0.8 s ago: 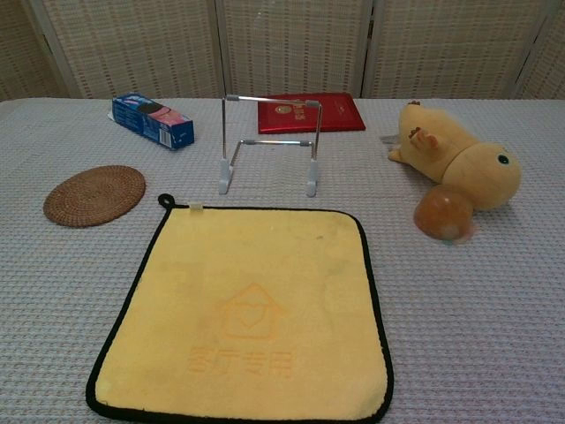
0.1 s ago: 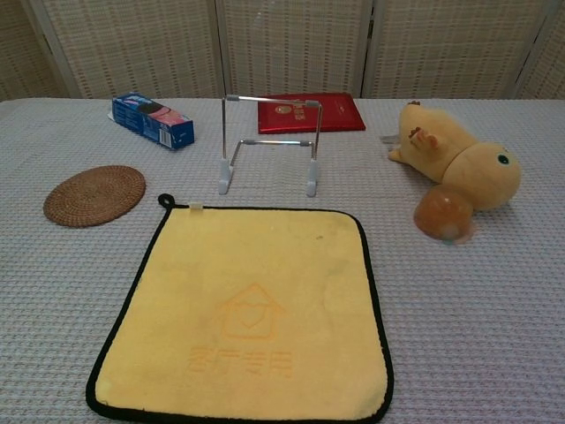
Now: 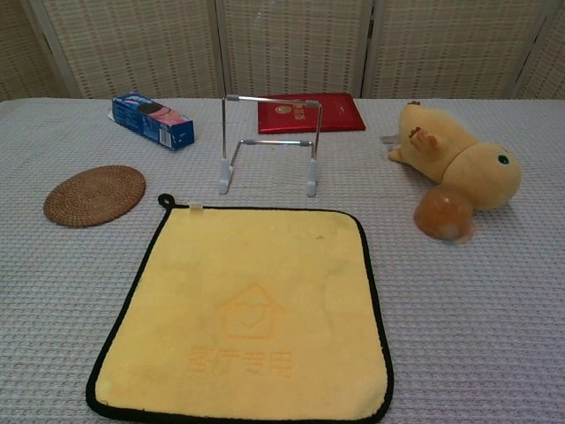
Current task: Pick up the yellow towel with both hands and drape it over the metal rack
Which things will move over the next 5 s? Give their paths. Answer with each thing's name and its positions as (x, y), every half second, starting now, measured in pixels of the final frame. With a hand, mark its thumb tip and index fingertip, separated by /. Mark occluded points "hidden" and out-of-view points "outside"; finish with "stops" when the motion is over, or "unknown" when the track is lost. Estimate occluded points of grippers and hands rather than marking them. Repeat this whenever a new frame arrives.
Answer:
left robot hand: outside (0, 322)/(46, 254) (59, 400)/(133, 332) (95, 417)/(157, 355) (112, 408)/(162, 352) (125, 395)/(162, 353) (133, 382)/(151, 359) (133, 377)/(141, 360) (127, 377)/(134, 360) (123, 380)/(130, 362) (123, 382)/(130, 364)
right robot hand: outside outside outside outside outside outside outside (537, 284)/(480, 229) (475, 339)/(427, 293) (417, 399)/(380, 358) (393, 415)/(362, 376)

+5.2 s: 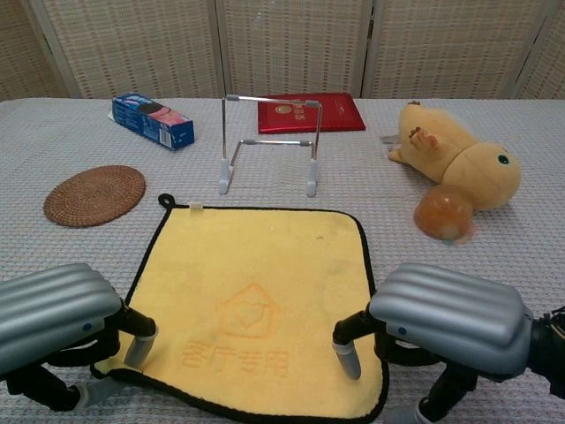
yellow towel with dark backing: (248, 310) (248, 307) (248, 291) (247, 242) (252, 154) (255, 114) (259, 99) (265, 102) (266, 102) (262, 109) (263, 144)
left robot hand: (124, 382)/(132, 365) (129, 381)/(135, 364) (136, 343)/(141, 326) (163, 209)/(164, 192) (169, 86)/(167, 66) (175, 29)/(171, 14) (180, 9)/(176, 0) (190, 12)/(185, 0) (200, 4)/(195, 0) (200, 13)/(192, 0) (190, 60)/(181, 0)
right robot hand: (384, 416)/(355, 377) (359, 395)/(341, 368) (345, 349)/(342, 332) (328, 231)/(329, 215) (316, 90)/(318, 70) (312, 35)/(313, 15) (316, 19)/(315, 1) (328, 21)/(329, 4) (322, 23)/(325, 8) (314, 34)/(316, 17) (321, 50)/(315, 0)

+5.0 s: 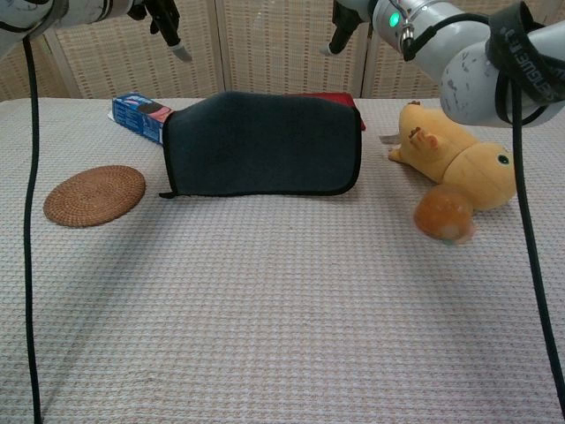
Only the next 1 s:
left robot hand: (190, 60)/(181, 0) (185, 62)/(177, 0) (131, 96)/(137, 26)
right robot hand: (321, 50)/(315, 0) (326, 42)/(316, 0) (371, 45)/(346, 12)

